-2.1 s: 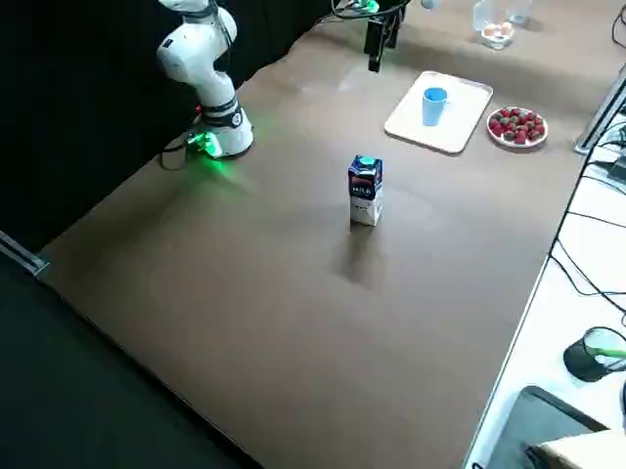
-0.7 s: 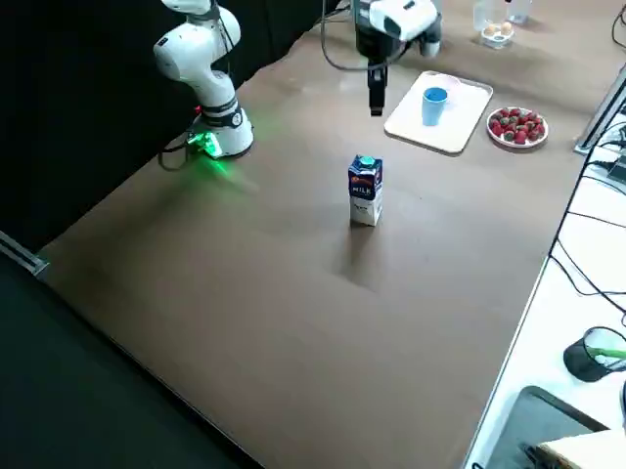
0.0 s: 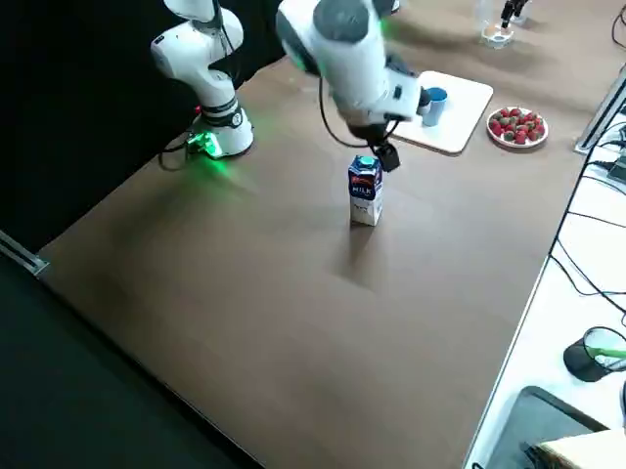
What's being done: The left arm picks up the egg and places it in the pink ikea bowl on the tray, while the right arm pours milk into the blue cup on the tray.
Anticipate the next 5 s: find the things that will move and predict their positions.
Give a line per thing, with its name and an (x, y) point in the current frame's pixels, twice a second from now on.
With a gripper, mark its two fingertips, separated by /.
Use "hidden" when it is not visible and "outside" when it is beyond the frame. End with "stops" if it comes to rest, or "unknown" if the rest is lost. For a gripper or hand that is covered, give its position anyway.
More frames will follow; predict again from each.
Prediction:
left gripper: (390, 169)/(373, 148) (379, 190)/(351, 171) (377, 202)/(346, 185) (377, 211)/(345, 196) (376, 215)/(344, 201) (377, 211)/(346, 198) (379, 207)/(348, 195) (381, 204)/(349, 193) stops

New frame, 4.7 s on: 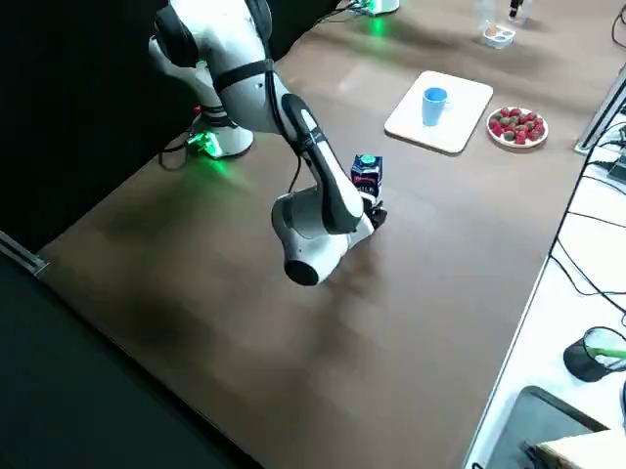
blue and white milk carton: (367, 190) (367, 190) (367, 190) (368, 189) (369, 188) hidden hidden (409, 123) (414, 110) (421, 91) (428, 72)
light brown egg: (514, 15) (497, 19) (480, 24) (460, 47) (440, 72) (442, 78) (445, 84) hidden hidden hidden (445, 85)
left gripper: (384, 205)/(349, 193) (385, 202)/(351, 192) (385, 199)/(352, 190) (384, 198)/(354, 190) (382, 197)/(356, 190) (394, 180)/(368, 170) (405, 162)/(380, 151) (420, 136)/(396, 122) (429, 114)/(407, 100) (436, 95)/(415, 80) (442, 76)/(423, 61)
right gripper: (513, 17)/(516, 9) (495, 23)/(499, 14) (478, 29)/(483, 20) (459, 51)/(463, 42) (439, 75)/(444, 67) (442, 78)/(447, 69) (445, 81)/(450, 71) (490, 34)/(498, 23) outside outside outside

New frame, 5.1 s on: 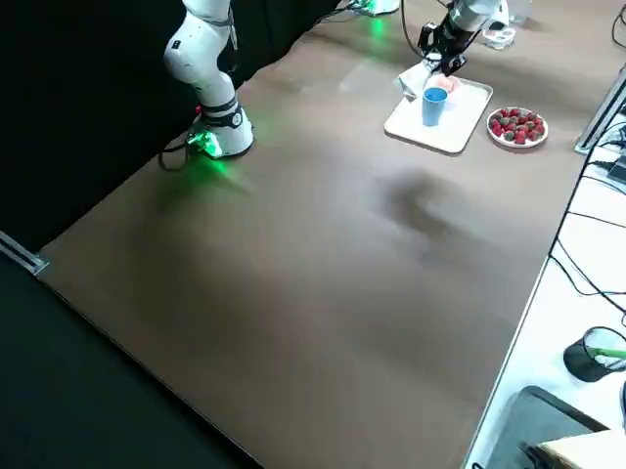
blue and white milk carton: (429, 69) (429, 70) (429, 71) (429, 75) (428, 86) (425, 99) (416, 119) (407, 139) (397, 159) (386, 179) (377, 192)
left gripper: (443, 73)/(424, 59) (443, 74)/(423, 59) (442, 75)/(423, 59) (442, 79)/(422, 63) (442, 90)/(421, 75) (439, 103)/(417, 89) (430, 125)/(407, 111) (420, 147)/(396, 134) (410, 169)/(384, 156) (397, 190)/(372, 177) (387, 205)/(362, 190)

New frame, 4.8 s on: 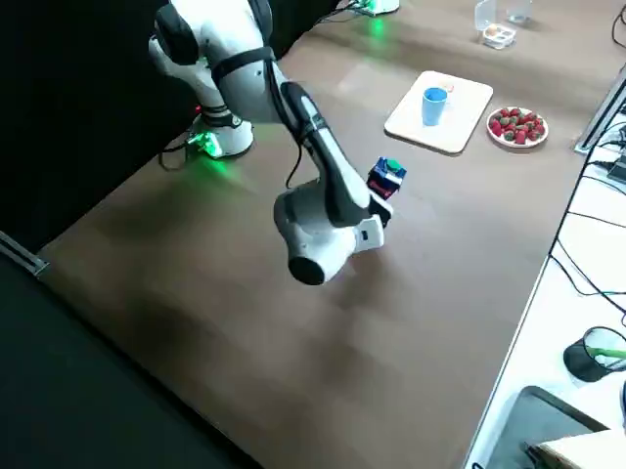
blue and white milk carton: (379, 191) (374, 195) (370, 199) (366, 201) (362, 201) stops
left gripper: (389, 202)/(365, 190) (384, 208)/(358, 192) (379, 214)/(352, 194) (373, 219)/(346, 197) (368, 224)/(340, 201) (362, 230)/(334, 205) (355, 237)/(328, 207) (355, 236)/(328, 203) (369, 215)/(343, 189) (382, 186)/(366, 161) (392, 147)/(392, 120)

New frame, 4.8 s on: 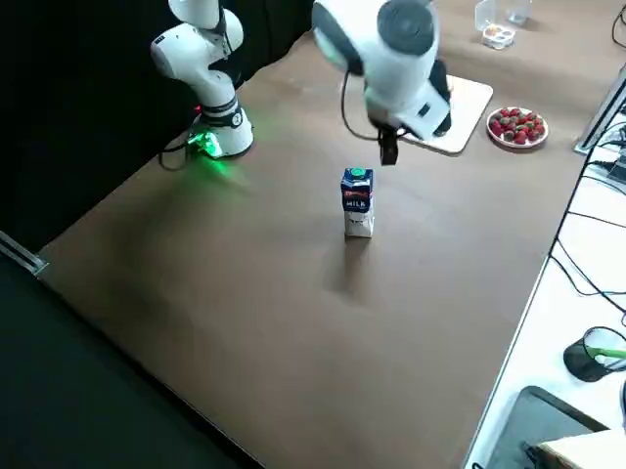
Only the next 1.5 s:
left gripper: (388, 163)/(385, 136) (397, 123)/(401, 97) (406, 83)/(417, 58) (388, 66)/(404, 40)

